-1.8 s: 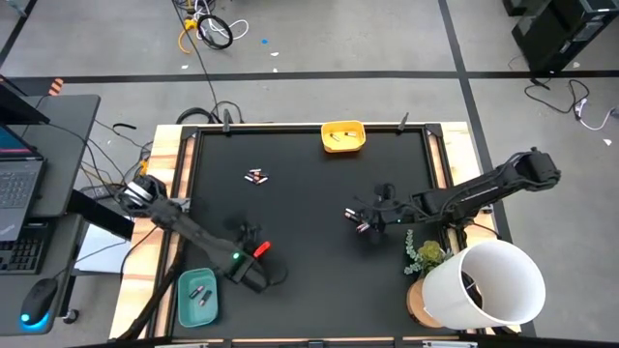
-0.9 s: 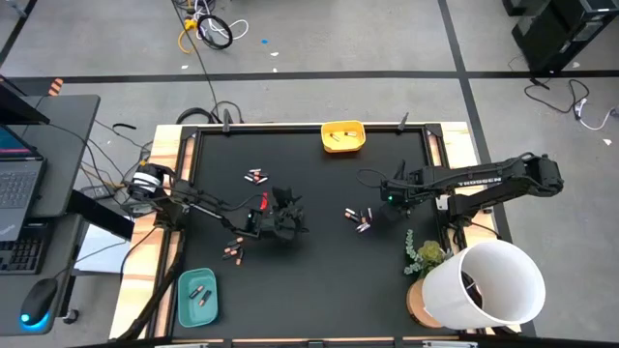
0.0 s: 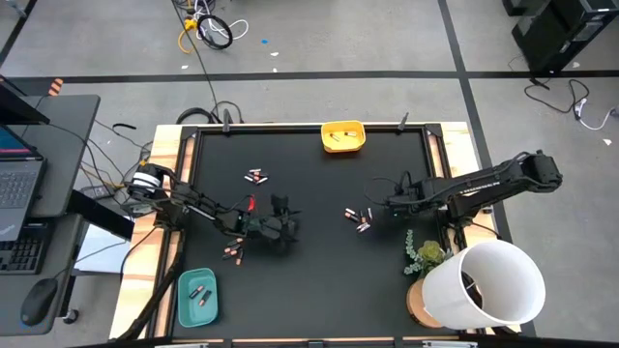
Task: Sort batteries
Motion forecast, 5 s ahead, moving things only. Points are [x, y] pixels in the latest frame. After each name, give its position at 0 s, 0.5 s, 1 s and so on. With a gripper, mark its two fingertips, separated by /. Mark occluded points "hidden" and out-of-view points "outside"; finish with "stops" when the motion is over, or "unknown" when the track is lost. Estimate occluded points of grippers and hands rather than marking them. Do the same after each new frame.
right gripper: [398, 222]/[403, 223] [396, 223]/[401, 224] [396, 221]/[401, 222] [394, 222]/[399, 223] [391, 223]/[397, 224] [392, 228]/[398, 229] [395, 234]/[400, 236] [390, 236]/[396, 238] [386, 235]/[392, 237] [380, 246]/[386, 248] [373, 264]/[379, 266]

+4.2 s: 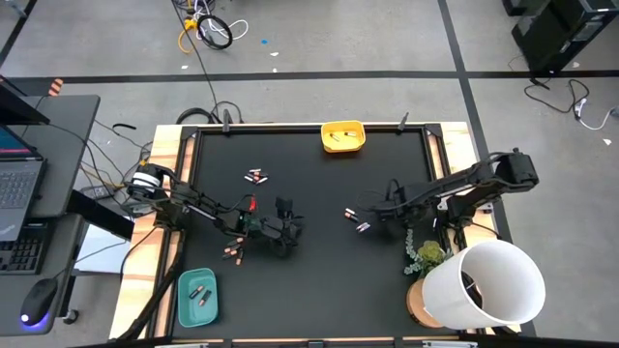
left gripper: [280, 255]/[283, 248] [278, 259]/[281, 253] [276, 263]/[279, 257] [274, 267]/[278, 261] [271, 274]/[275, 268] [269, 280]/[273, 275] [268, 284]/[272, 279] [275, 273]/[278, 267] [283, 257]/[286, 251] [285, 249]/[288, 243] [282, 245]/[286, 242]
right gripper: [385, 235]/[391, 237] [377, 253]/[383, 255] [369, 272]/[376, 273] [362, 290]/[368, 291] [358, 290]/[364, 292] [354, 291]/[360, 293] [353, 286]/[358, 289] [365, 265]/[371, 268] [381, 240]/[387, 242] [398, 225]/[404, 226] [403, 229]/[409, 230]

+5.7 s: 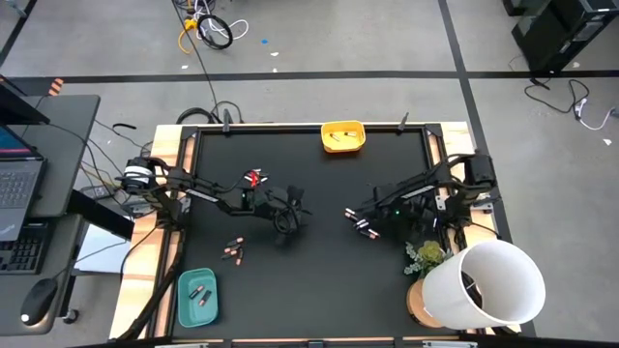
left gripper: [280, 245]/[283, 241] [280, 238]/[285, 235] [281, 220]/[286, 218] [276, 201]/[280, 200] [270, 183]/[275, 182] [263, 172]/[268, 172] [255, 176]/[260, 176] stops
right gripper: [405, 236]/[411, 237] [396, 239]/[402, 241] [387, 244]/[393, 246] [387, 244]/[393, 246] [388, 244]/[393, 246] [386, 243]/[392, 245] [380, 243]/[386, 245] [377, 243]/[383, 245] [384, 240]/[390, 241] [396, 238]/[402, 240] [403, 241]/[409, 243]

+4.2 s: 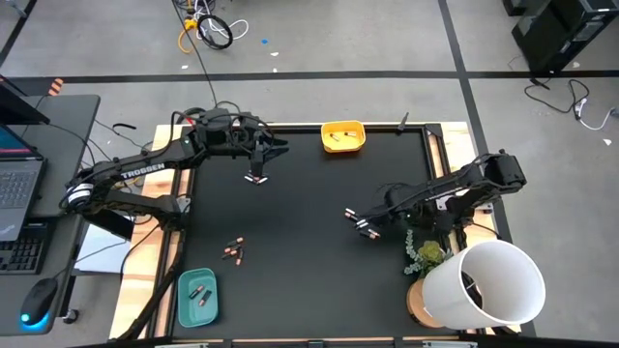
right gripper: [392, 237]/[398, 239] [399, 240]/[405, 242] [407, 242]/[413, 244] [413, 245]/[419, 246] [411, 243]/[417, 245] [407, 240]/[413, 242] [405, 238]/[410, 240] [408, 240]/[414, 242] [411, 243]/[417, 245] [414, 245]/[420, 247] [417, 245]/[423, 247]

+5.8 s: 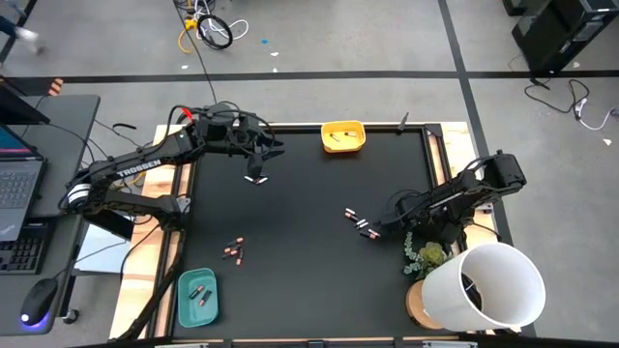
right gripper: [415, 242]/[421, 244] [411, 232]/[417, 234] [407, 222]/[413, 224] [410, 213]/[416, 214] [414, 208]/[420, 209] [416, 206]/[422, 207] [418, 201]/[424, 202] [419, 194]/[425, 195] [413, 185]/[419, 186] [401, 177]/[407, 178] [397, 171]/[403, 172]

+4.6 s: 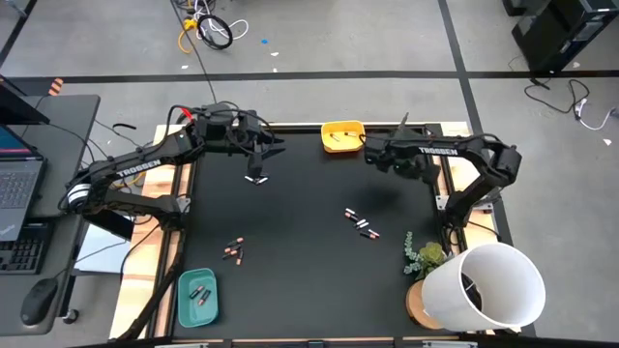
right gripper: [399, 175]/[404, 176] [397, 170]/[403, 171] [397, 170]/[402, 171] [397, 173]/[403, 174] [400, 175]/[405, 176] [400, 173]/[406, 174] [398, 172]/[403, 173] [399, 177]/[404, 178] [399, 177]/[405, 178] [397, 180]/[403, 181] [389, 184]/[395, 185]

